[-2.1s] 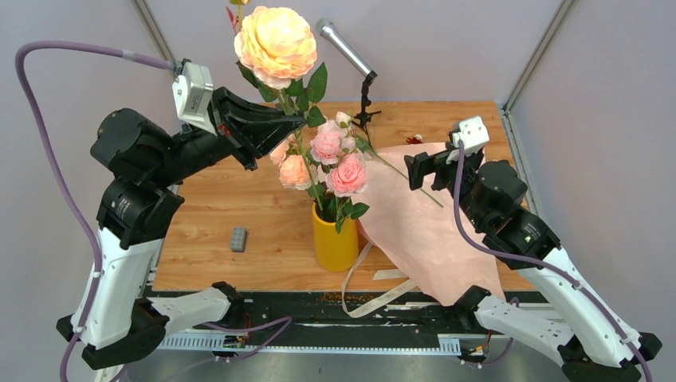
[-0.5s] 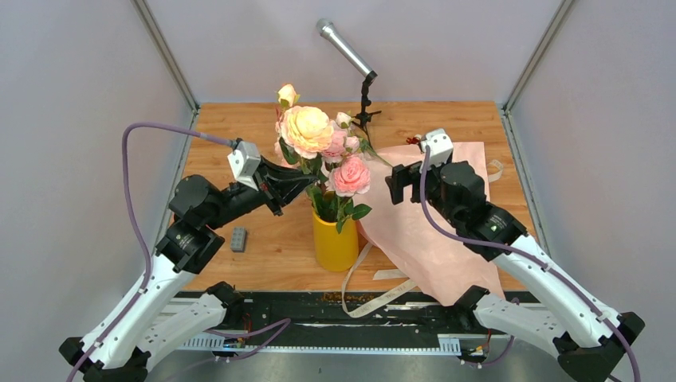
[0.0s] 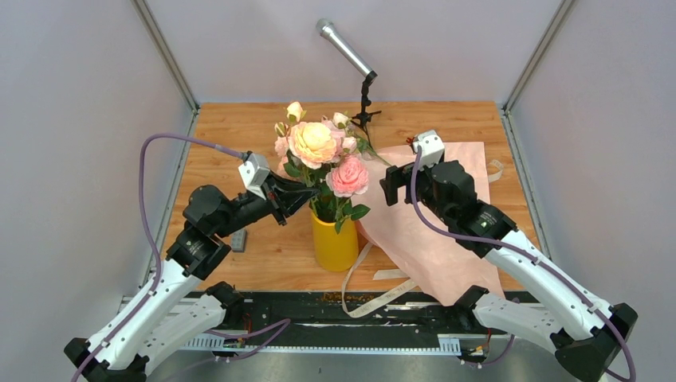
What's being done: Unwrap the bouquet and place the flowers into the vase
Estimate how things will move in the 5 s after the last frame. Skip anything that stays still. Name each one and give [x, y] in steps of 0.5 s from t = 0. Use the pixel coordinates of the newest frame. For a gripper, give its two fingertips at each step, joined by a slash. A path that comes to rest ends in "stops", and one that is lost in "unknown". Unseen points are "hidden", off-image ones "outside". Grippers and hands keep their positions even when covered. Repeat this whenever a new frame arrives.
peach-yellow rose stem: [313, 157] [312, 164] [307, 178] [304, 188] stops
long peach rose stem with bud: [374, 154] [374, 154] [374, 154] [374, 154] [374, 154] [374, 154] [374, 154] [374, 154] [375, 155] [377, 142] [379, 128]
robot's left gripper: [319, 187]/[319, 187] [320, 194]/[321, 197] [315, 192]/[322, 204] [295, 189]/[313, 211] [264, 184]/[292, 204] [246, 182]/[277, 190] [231, 175]/[263, 178] [227, 176]/[259, 178] [231, 177]/[263, 179] [233, 175]/[265, 177] [243, 179]/[272, 179]
robot's right gripper: [382, 181]/[413, 169] [381, 182]/[412, 170] [381, 182]/[412, 171] [382, 184]/[413, 172] [385, 185]/[416, 173] [386, 174]/[416, 166] [377, 167]/[399, 157] [373, 160]/[385, 154] [378, 162]/[384, 159] [381, 160]/[382, 160] [388, 145]/[389, 144]

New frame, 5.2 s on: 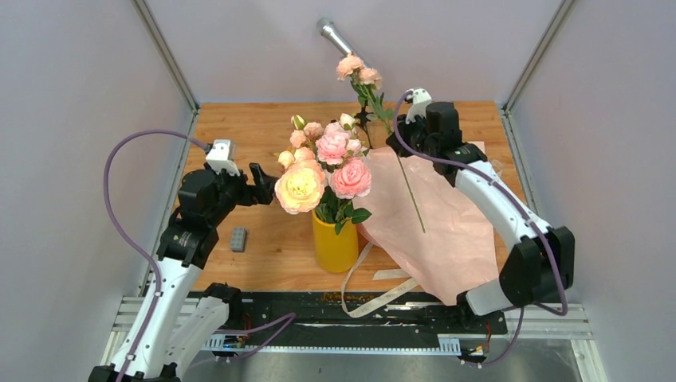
long peach rose stem with bud: [380, 122] [401, 95] [380, 125] [340, 120] [313, 104] [309, 97] [309, 97] [297, 91] [311, 93] [317, 101] [303, 104]
robot's left gripper: [248, 176]/[277, 178] [261, 164]/[285, 175] [258, 156]/[278, 176] [261, 122]/[276, 150] [288, 116]/[296, 145] [325, 125]/[328, 151] [342, 138]/[342, 139] [338, 133]/[338, 133] [333, 129]/[333, 129] [337, 144]/[337, 144] [327, 139]/[327, 139]
robot's right gripper: [389, 141]/[390, 140] [404, 131]/[405, 130] [388, 181]/[388, 178] [345, 193]/[345, 191] [326, 164]/[327, 162] [324, 161]/[324, 159] [324, 159]/[325, 157] [335, 163]/[340, 145] [358, 160]/[377, 128] [365, 146]/[394, 125] [365, 145]/[395, 124]

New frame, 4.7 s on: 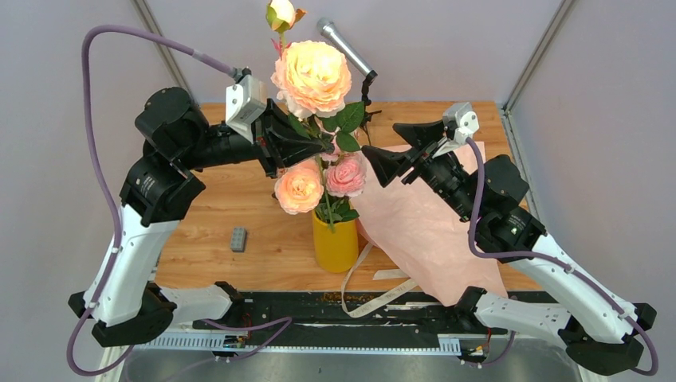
peach-yellow rose stem: [303, 188] [300, 188] [298, 188] [295, 183] [295, 183] [293, 181] [292, 179] [295, 176] [296, 176] [294, 175] [293, 168]
long peach rose stem with bud: [316, 104] [296, 104] [305, 120] [323, 135] [322, 136] [328, 135] [328, 130] [332, 136] [334, 146] [330, 161] [322, 182]
robot's left gripper: [334, 142]/[334, 142] [325, 138]/[325, 138] [328, 153]/[328, 153] [336, 167]/[336, 168] [335, 166]/[335, 167] [337, 167]/[337, 168] [340, 170]/[340, 171] [334, 156]/[339, 185] [306, 136]/[318, 181] [257, 102]/[291, 132] [224, 111]/[266, 119]
robot's right gripper: [365, 145]/[394, 124] [364, 146]/[393, 125] [362, 148]/[391, 127] [358, 158]/[386, 132] [368, 165]/[382, 119] [320, 152]/[326, 123] [322, 132]/[322, 130] [323, 137]/[323, 135] [337, 148]/[338, 146] [330, 169]/[330, 167] [327, 192]/[327, 190]

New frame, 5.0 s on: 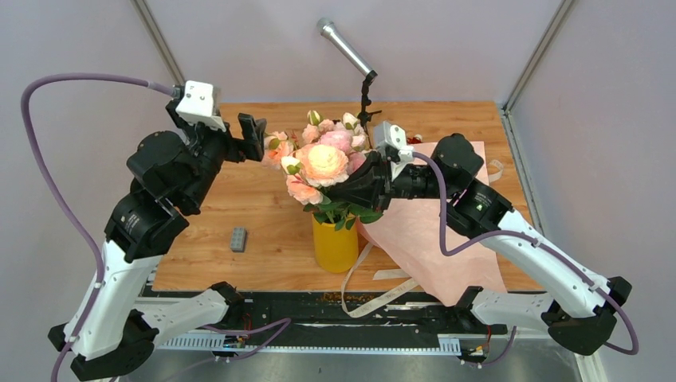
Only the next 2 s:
long peach rose stem with bud: [322, 183] [318, 195] [303, 209] stops
robot's left gripper: [223, 111]/[265, 119] [207, 118]/[249, 123] [199, 119]/[242, 122] [189, 131]/[231, 127] [190, 155]/[225, 147]
robot's right gripper: [327, 193]/[327, 191] [330, 203]/[330, 191] [352, 228]/[353, 182] [384, 163]/[415, 135] [447, 144]/[481, 146]

